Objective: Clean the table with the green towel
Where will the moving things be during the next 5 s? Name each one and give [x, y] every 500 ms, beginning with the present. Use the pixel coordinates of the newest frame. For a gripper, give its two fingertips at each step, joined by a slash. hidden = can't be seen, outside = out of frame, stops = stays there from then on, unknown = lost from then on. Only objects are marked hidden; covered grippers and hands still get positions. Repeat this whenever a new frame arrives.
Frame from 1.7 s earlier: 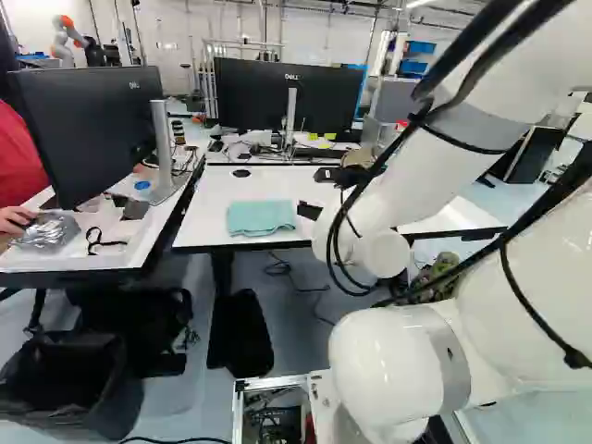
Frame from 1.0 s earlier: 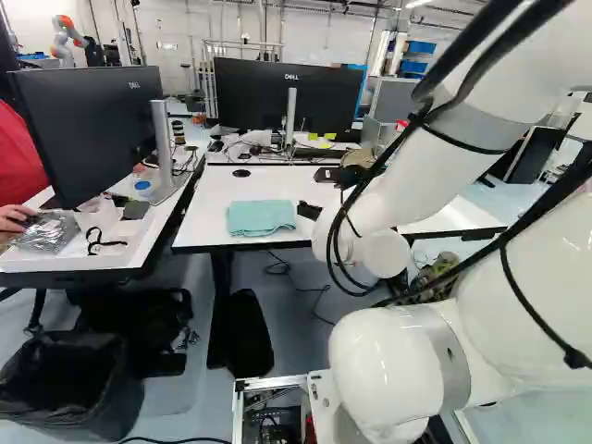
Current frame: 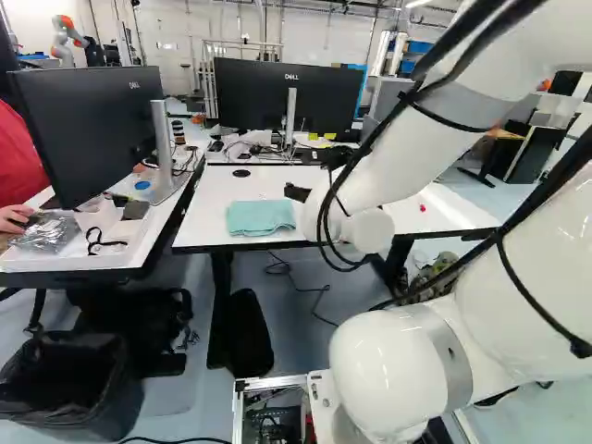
green towel: [261, 217] [261, 217] [261, 217] [261, 217] [261, 217] [261, 217] [260, 217] [257, 216] [256, 215] [258, 210] [260, 201]
robot's right gripper: [291, 185]/[330, 183] [275, 183]/[314, 180] [260, 187]/[298, 183] [250, 198]/[288, 192] [250, 209]/[288, 202] [250, 217]/[288, 210] [253, 216]/[283, 211] [267, 214]/[269, 214] [267, 211]/[269, 211] [267, 200]/[269, 200] [270, 186]/[272, 186]

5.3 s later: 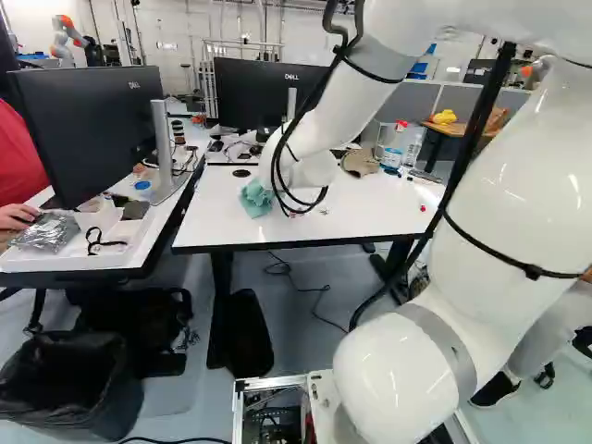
green towel: [260, 197] [253, 193] [250, 191] [250, 193] [251, 194] [251, 194] [252, 194] [255, 191] [255, 188] [253, 184] [244, 187]
robot's right gripper: [268, 182]/[270, 181] [260, 176]/[261, 176] [255, 176]/[257, 176] [256, 184]/[257, 184] [256, 191]/[258, 190] [256, 192]/[258, 192] [257, 193]/[258, 193] [266, 188]/[267, 188] [271, 183]/[272, 183] [262, 180]/[264, 180] [251, 184]/[253, 184]

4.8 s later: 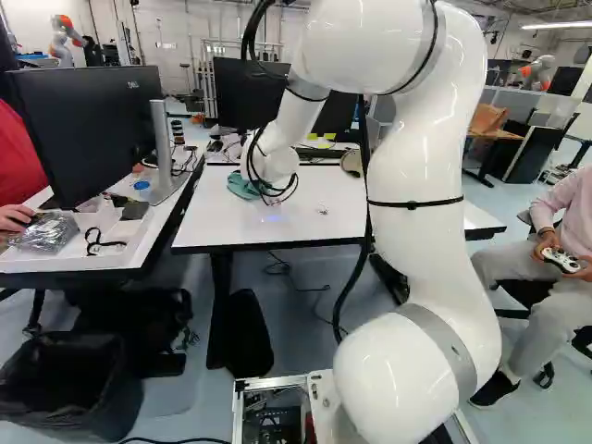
green towel: [248, 185] [239, 191] [236, 195] [242, 193] [248, 188] [252, 182] [247, 182] [241, 187] [241, 189] [241, 192] [241, 194]
robot's right gripper: [256, 182]/[257, 182] [245, 187]/[247, 187] [244, 193]/[246, 192] [256, 190]/[257, 189] [263, 184]/[264, 184] [264, 178]/[265, 178] [256, 179]/[258, 178] [251, 184]/[252, 184] [249, 190]/[250, 190] [252, 193]/[253, 192] [251, 184]/[253, 184]

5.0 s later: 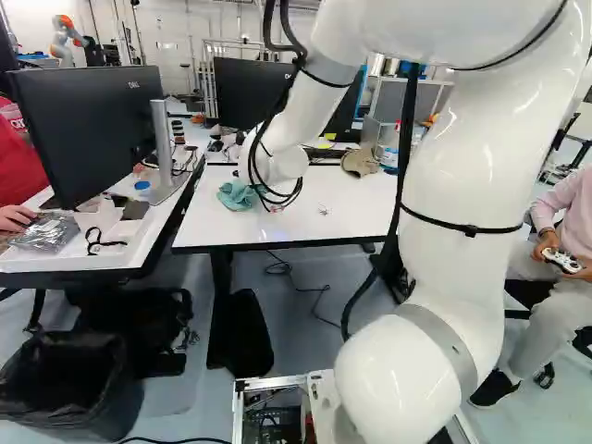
green towel: [241, 194] [253, 195] [264, 195] [275, 196] [281, 197] [284, 195] [275, 188] [260, 186] [246, 184] [236, 182] [244, 184]
robot's right gripper: [251, 184]/[253, 184] [256, 176]/[258, 176] [270, 178]/[272, 178] [285, 182]/[286, 182] [296, 184]/[298, 184] [293, 180]/[295, 180] [280, 168]/[282, 168] [265, 164]/[267, 164] [250, 164]/[252, 164] [240, 164]/[242, 164] [249, 165]/[251, 165]

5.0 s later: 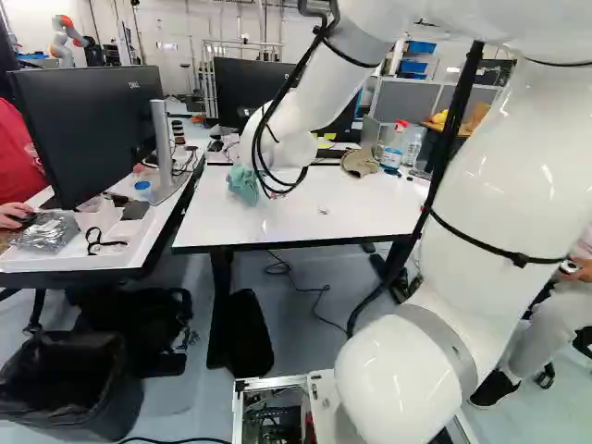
green towel: [244, 184] [251, 187] [251, 191] [251, 193] [251, 193] [255, 193] [265, 192] [275, 189] [276, 186] [270, 186] [263, 190]
robot's right gripper: [249, 165]/[251, 165] [254, 173]/[256, 173] [255, 182]/[256, 182] [255, 189]/[257, 189] [255, 192]/[257, 191] [258, 194]/[260, 194] [271, 193]/[273, 192] [283, 189]/[285, 189] [284, 183]/[286, 183] [273, 183]/[275, 183] [267, 188]/[268, 188]

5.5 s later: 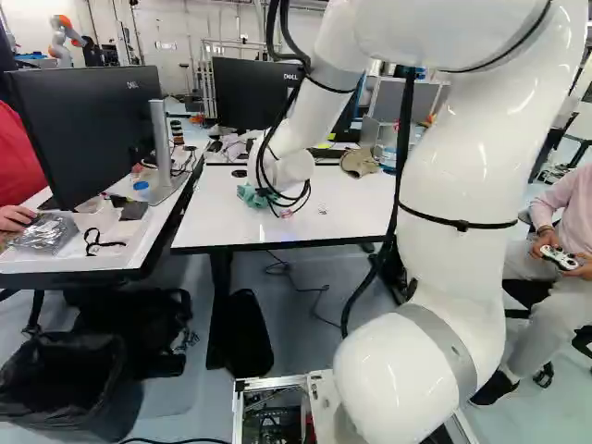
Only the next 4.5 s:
robot's right gripper: [261, 194]/[263, 194] [267, 198]/[269, 198] [274, 193]/[275, 192] [273, 186]/[275, 186] [270, 181]/[272, 180] [260, 180]/[262, 180] [256, 185]/[258, 185] [258, 192]/[260, 191] [263, 194]/[265, 194] [263, 186]/[265, 185]

